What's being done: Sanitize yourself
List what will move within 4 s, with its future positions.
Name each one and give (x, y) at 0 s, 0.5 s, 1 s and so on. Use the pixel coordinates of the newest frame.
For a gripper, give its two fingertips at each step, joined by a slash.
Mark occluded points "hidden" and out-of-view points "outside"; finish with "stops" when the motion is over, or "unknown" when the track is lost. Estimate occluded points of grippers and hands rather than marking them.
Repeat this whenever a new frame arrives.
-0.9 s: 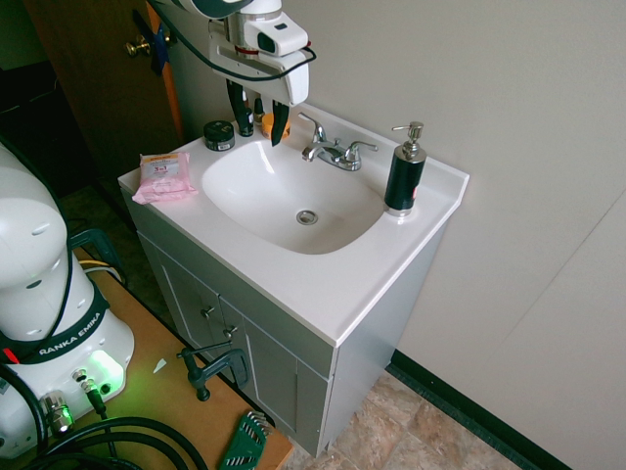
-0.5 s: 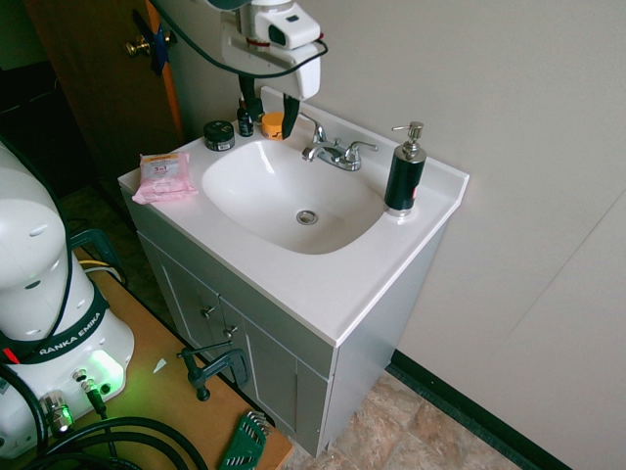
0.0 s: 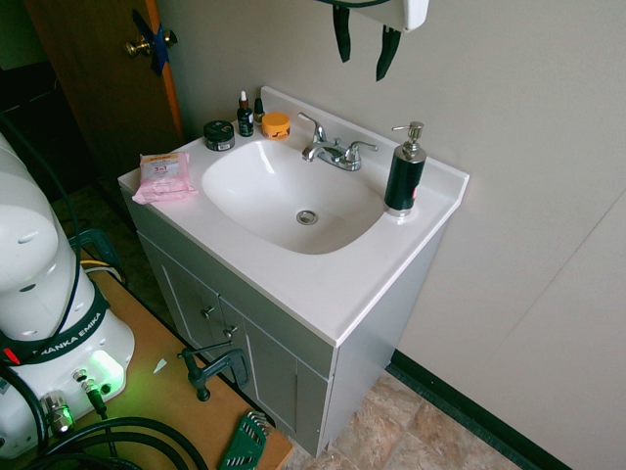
gripper: (381, 76)/(350, 59) (414, 87)/(388, 71) (421, 109)/(408, 101) (414, 119)/(413, 119) (423, 113)/(423, 113) (419, 124)/(419, 124) (418, 128)/(418, 128) (403, 72)/(403, 72) (340, 75)/(336, 72)

